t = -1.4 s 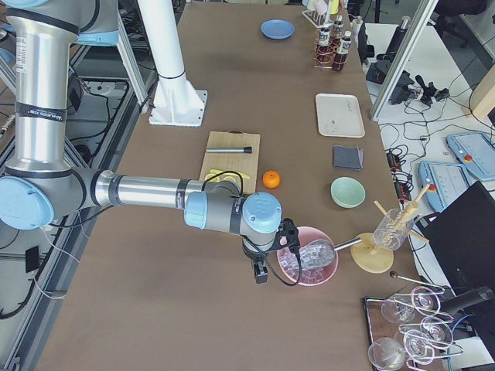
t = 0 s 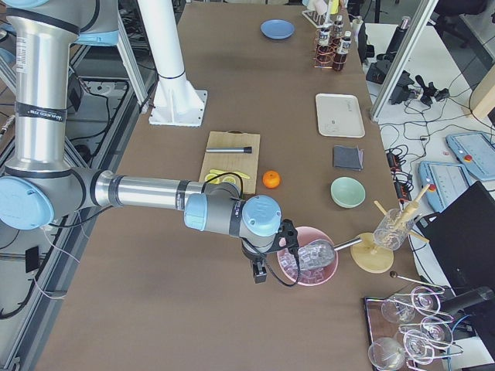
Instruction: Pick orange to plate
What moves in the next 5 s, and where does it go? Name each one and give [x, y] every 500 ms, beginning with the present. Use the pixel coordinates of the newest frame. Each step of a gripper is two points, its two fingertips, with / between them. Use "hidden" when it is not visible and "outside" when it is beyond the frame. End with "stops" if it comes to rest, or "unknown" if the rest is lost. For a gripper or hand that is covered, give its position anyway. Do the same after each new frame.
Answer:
left gripper: [261, 282]/[260, 273] [259, 283]/[258, 273] [258, 283]/[257, 274] [257, 283]/[256, 274] [257, 283]/[256, 274] [257, 282]/[256, 273] [260, 276]/[259, 267] [263, 270]/[262, 262] [264, 266]/[264, 258] [266, 262]/[265, 254] [267, 261]/[266, 252]
right gripper: outside outside outside outside outside outside outside [278, 10]/[278, 8] [280, 16]/[280, 14] [282, 22]/[282, 19] [281, 24]/[281, 20]

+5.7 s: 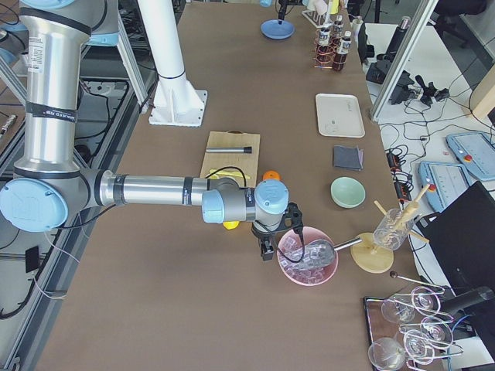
blue plate: [277, 29] [280, 30] [283, 31] [282, 40] [277, 57] [271, 77] [265, 96] [261, 107] stops
left gripper: [268, 260]/[267, 251] [267, 259]/[266, 250] [266, 258]/[266, 249] [268, 247]/[267, 239] [269, 229]/[269, 221] [270, 211]/[269, 203] [270, 192]/[270, 184] [270, 183]/[269, 174] [270, 183]/[268, 175] [273, 184]/[270, 175] [275, 184]/[271, 174]
right gripper: [280, 24]/[280, 22] [283, 23]/[283, 20] [286, 21]/[286, 19] [285, 29]/[285, 27] [278, 47]/[278, 44] [272, 66]/[272, 63] [265, 85]/[265, 82] [261, 95]/[261, 92] stops

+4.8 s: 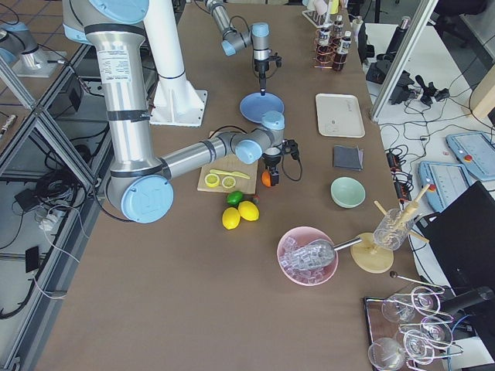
orange fruit: [270, 179] [270, 177] [270, 161] [268, 124] [262, 109] [261, 107] stops
left gripper: [275, 185]/[271, 175] [275, 183]/[271, 173] [274, 167]/[271, 157] [271, 128]/[269, 120] [262, 113]/[262, 106] [261, 111]/[261, 103] [260, 109]/[259, 101] [265, 116]/[264, 108] [279, 161]/[278, 153] [292, 206]/[292, 198] [287, 237]/[286, 228]
right gripper: [263, 96]/[263, 93] [264, 96]/[264, 93] [267, 85]/[267, 81] [278, 58]/[278, 54] [284, 47]/[284, 43] [284, 44]/[284, 40] [285, 41]/[285, 37] [285, 39]/[285, 36] outside outside outside

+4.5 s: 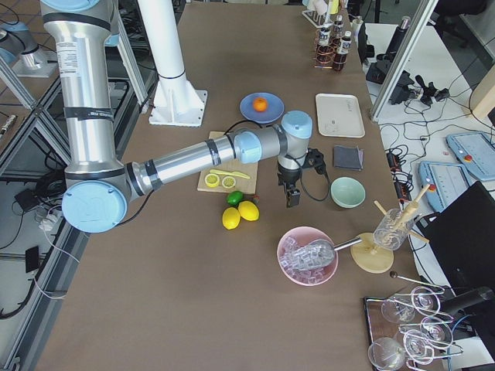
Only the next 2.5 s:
left gripper: [292, 206]/[292, 198] [287, 237]/[286, 228] [281, 267]/[280, 258] [277, 289]/[275, 280] stops

